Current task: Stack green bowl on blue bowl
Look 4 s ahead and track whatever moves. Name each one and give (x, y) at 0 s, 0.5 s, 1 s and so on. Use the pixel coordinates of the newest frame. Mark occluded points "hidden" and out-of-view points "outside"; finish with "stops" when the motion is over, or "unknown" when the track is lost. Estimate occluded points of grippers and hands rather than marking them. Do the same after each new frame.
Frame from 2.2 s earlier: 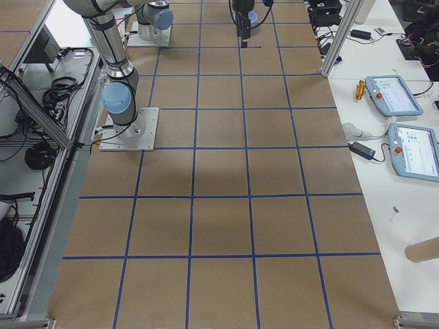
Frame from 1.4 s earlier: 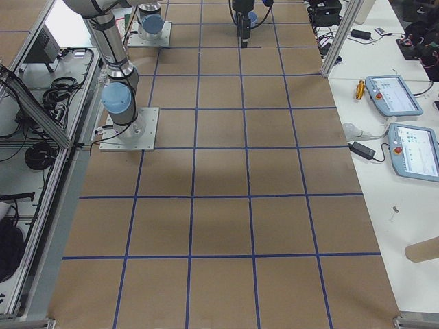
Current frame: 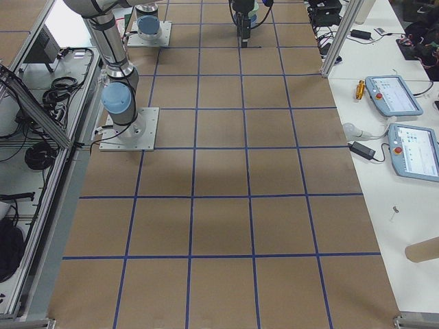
green bowl: (251, 8) (251, 10) (250, 13) (250, 14) stops

